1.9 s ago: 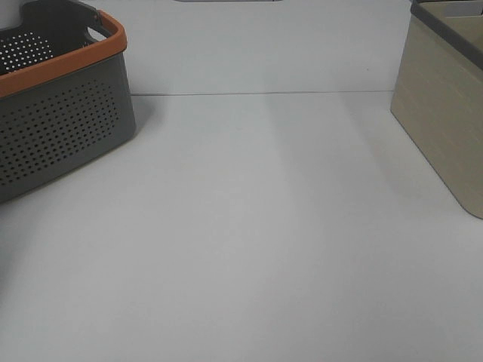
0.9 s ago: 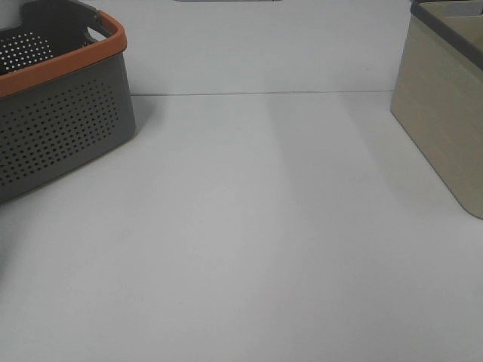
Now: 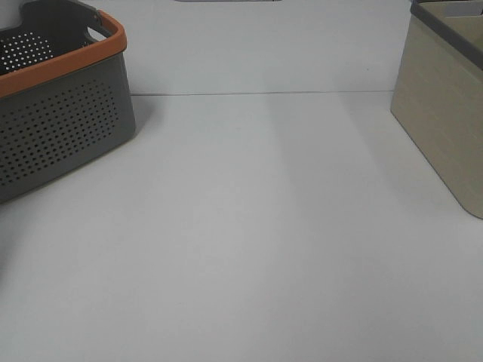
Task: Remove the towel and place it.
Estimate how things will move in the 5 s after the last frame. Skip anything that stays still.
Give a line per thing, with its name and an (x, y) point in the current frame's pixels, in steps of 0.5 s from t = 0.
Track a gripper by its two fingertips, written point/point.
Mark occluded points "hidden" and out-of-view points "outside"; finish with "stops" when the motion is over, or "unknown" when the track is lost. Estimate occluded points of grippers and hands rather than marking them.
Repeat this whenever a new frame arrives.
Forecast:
dark grey towel: hidden (7, 44) (38, 34) (72, 23) (104, 13) (153, 17) (290, 42) (234, 66) (219, 98) (231, 127) (230, 129)

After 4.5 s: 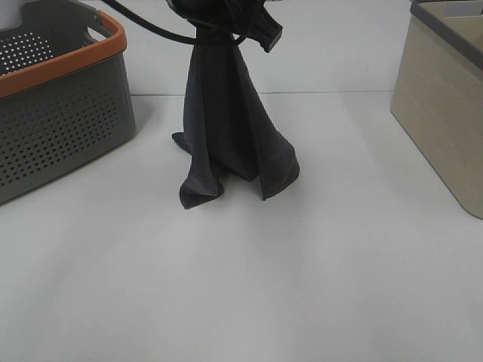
dark grey towel: (230, 127) (230, 129) (230, 130) (230, 130) (230, 130) (230, 130) (234, 129) (232, 102) (260, 75) (265, 68) (271, 61)
right gripper: outside (397, 143)/(396, 128) (316, 207)/(321, 183) (258, 196)/(278, 173) (246, 197)/(276, 170) (258, 184)/(272, 172) (276, 170)/(281, 167) (268, 157)/(274, 154) (343, 108)/(346, 103) (367, 48)/(371, 45) outside

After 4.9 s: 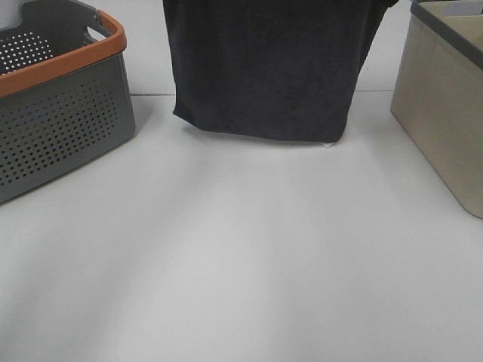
dark grey towel: (270, 60) (278, 67) (274, 104) (260, 154) (261, 169) (255, 186) (252, 192) stops
left gripper: outside outside (184, 67)/(184, 72) (168, 144)/(168, 149) (154, 160)/(170, 174) (160, 166)/(169, 177) (126, 101)/(129, 110) (72, 4)/(75, 15) outside outside outside
right gripper: outside outside (372, 92)/(375, 88) (346, 186)/(348, 181) (335, 235)/(338, 230) (350, 238)/(360, 223) (359, 172)/(373, 149) (363, 82)/(380, 54) (364, 41)/(409, 28) (393, 12)/(448, 9) outside

